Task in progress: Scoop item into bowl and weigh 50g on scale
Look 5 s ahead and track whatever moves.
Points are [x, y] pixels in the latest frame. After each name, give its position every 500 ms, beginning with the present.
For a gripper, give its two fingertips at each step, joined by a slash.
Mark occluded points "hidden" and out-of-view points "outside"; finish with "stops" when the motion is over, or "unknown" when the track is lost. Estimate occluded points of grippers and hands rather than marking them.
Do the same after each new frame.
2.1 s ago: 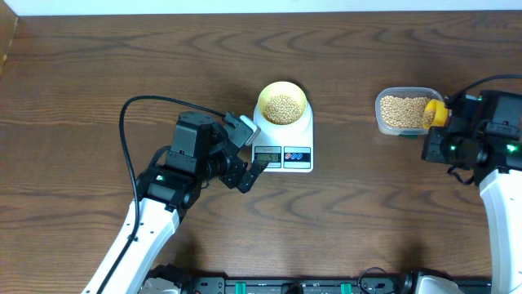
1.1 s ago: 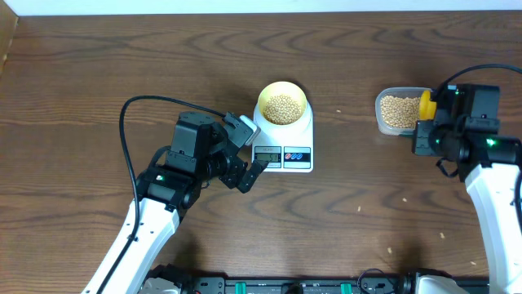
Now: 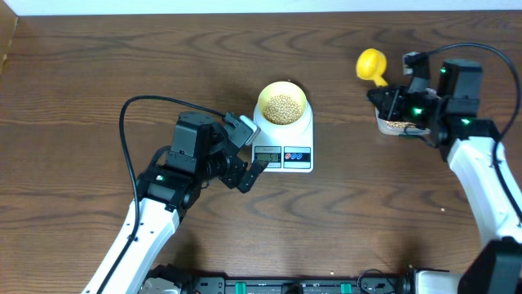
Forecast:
yellow plastic scoop: [373, 68] [330, 72] [306, 82] [296, 87] [290, 91] [287, 93] [284, 95] [280, 96] [280, 97] [283, 100] [285, 101]
robot's right gripper: [367, 93]/[367, 93] [329, 96]/[329, 96] [303, 108]/[303, 108] [297, 112]/[297, 112] [295, 117]/[295, 117] [292, 120]/[292, 120] [291, 119]/[291, 119] [287, 117]/[287, 117] [287, 118]/[289, 117] [291, 116]/[292, 116] [291, 114]/[291, 114]

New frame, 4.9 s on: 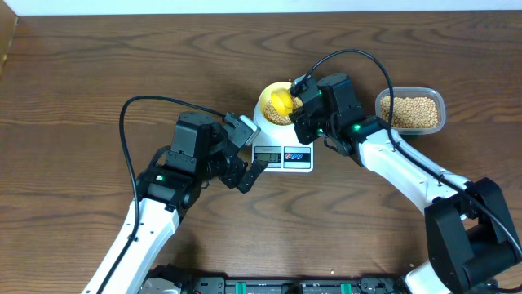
yellow plastic scoop: [283, 103] [290, 95] [289, 96] [284, 98] [282, 100] [285, 98] [283, 100] [281, 102] [280, 103] [278, 102] [282, 100]

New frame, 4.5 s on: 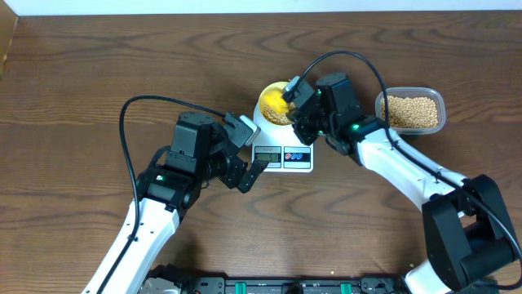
yellow plastic scoop: [278, 102] [282, 100] [286, 98] [288, 97] [285, 101] [281, 107] [278, 106] [276, 105] [277, 104] [278, 103] [280, 100]

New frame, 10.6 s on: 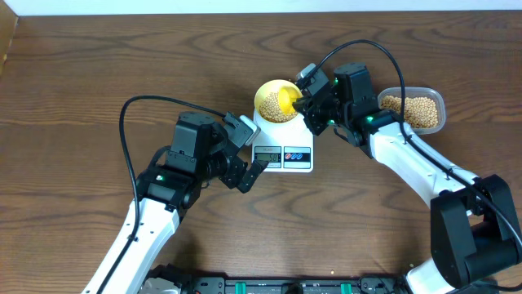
yellow plastic scoop: [289, 100] [287, 98] [280, 105] [279, 107] [276, 108] [280, 104] [281, 100] [283, 97] [285, 95] [285, 98] [284, 102]
robot's right gripper: [295, 104]/[296, 103] [294, 105]/[294, 105] [287, 112]/[287, 112] [287, 112]/[287, 112] [285, 113]/[285, 113] [289, 109]/[289, 109] [291, 103]/[291, 103] [293, 101]/[293, 101] [296, 98]/[296, 98] [293, 101]/[293, 101] [294, 105]/[294, 105]

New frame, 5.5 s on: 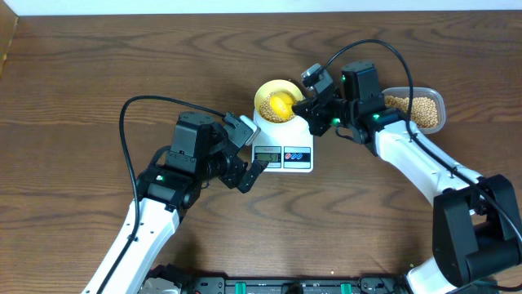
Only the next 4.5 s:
yellow plastic scoop: [284, 105] [279, 108] [277, 110] [277, 108] [285, 96] [285, 95] [281, 99] [291, 93] [335, 83] [369, 88]
robot's right gripper: [293, 108]/[293, 108] [287, 111]/[287, 111] [287, 120]/[287, 120] [288, 108]/[288, 108] [299, 100]/[299, 100] [297, 102]/[297, 102] [294, 104]/[294, 104] [303, 101]/[303, 101] [351, 93]/[351, 93] [397, 100]/[397, 100]

